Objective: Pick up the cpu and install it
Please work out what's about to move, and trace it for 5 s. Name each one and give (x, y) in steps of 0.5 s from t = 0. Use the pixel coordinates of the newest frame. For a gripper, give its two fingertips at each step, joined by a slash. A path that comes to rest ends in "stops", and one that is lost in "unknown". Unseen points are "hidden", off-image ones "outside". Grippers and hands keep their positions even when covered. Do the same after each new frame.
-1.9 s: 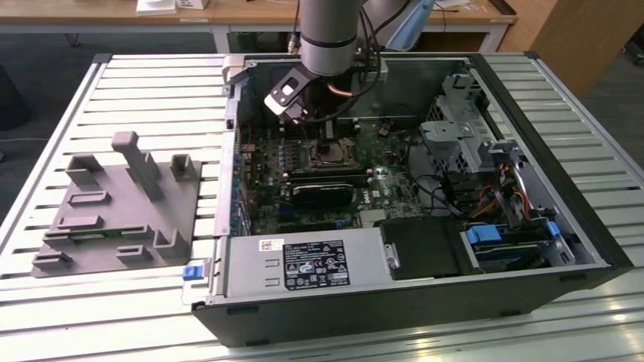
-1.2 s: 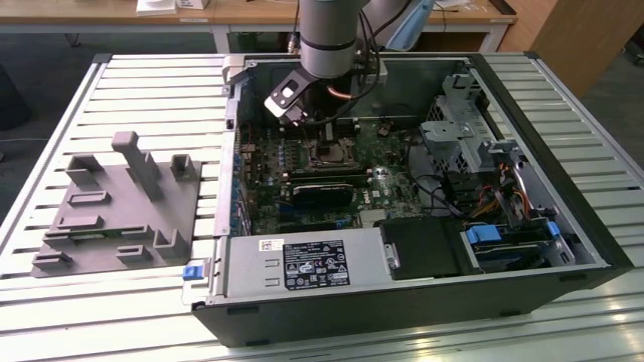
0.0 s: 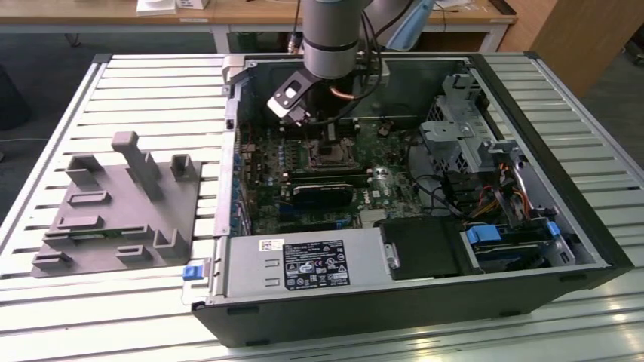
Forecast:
gripper: (328, 167)/(328, 167) (329, 166)/(329, 166) (330, 166)/(330, 165) (333, 165)/(333, 165) (335, 165)/(335, 165) (335, 165)/(335, 165) (335, 165)/(335, 164) (335, 163)/(335, 163) (335, 161)/(335, 161) (335, 159)/(335, 158) (336, 154)/(336, 153)

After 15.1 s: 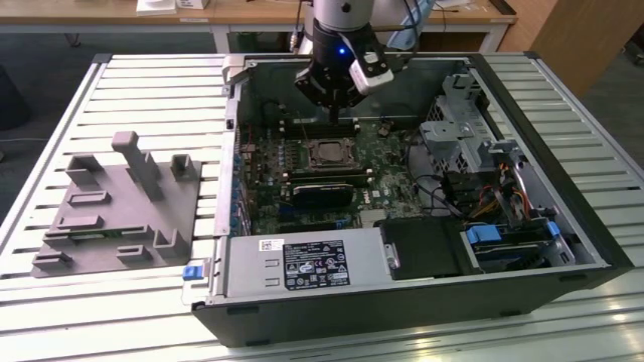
gripper: (335, 138)/(334, 138) (334, 138)/(334, 138) (331, 139)/(331, 139) (325, 140)/(325, 140) (320, 141)/(320, 141) (315, 142)/(315, 142) (311, 143)/(310, 143) (306, 144)/(306, 144) (302, 144)/(301, 144) (299, 143)/(298, 143) (297, 142)/(296, 142)

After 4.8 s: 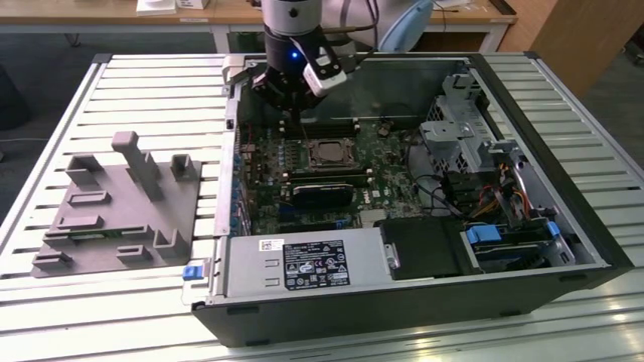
thin metal CPU socket lever: (305, 132) (305, 132) (305, 132) (305, 132) (305, 132) (305, 132) (308, 131) (310, 130) (318, 131) (325, 133) (325, 133)
gripper: (297, 143)/(297, 143) (296, 141)/(295, 141) (295, 140)/(295, 140) (295, 138)/(294, 138) (295, 137)/(295, 137) (298, 136)/(298, 136) (303, 135)/(303, 135) (308, 135)/(308, 135) stops

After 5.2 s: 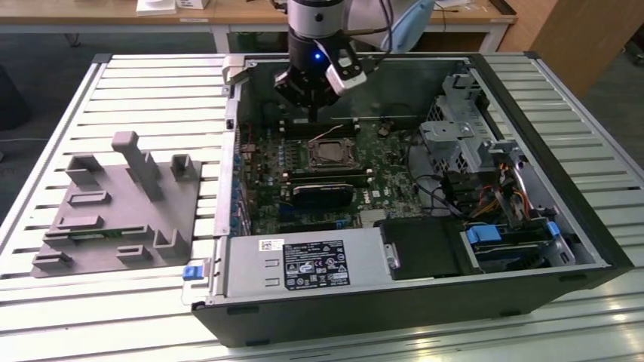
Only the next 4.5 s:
gripper: (314, 136)/(314, 136) (314, 136)/(314, 136) (315, 136)/(315, 136) (317, 137)/(317, 137) (319, 139)/(319, 139) (320, 140)/(320, 140) (324, 141)/(324, 141) (328, 142)/(328, 142) stops

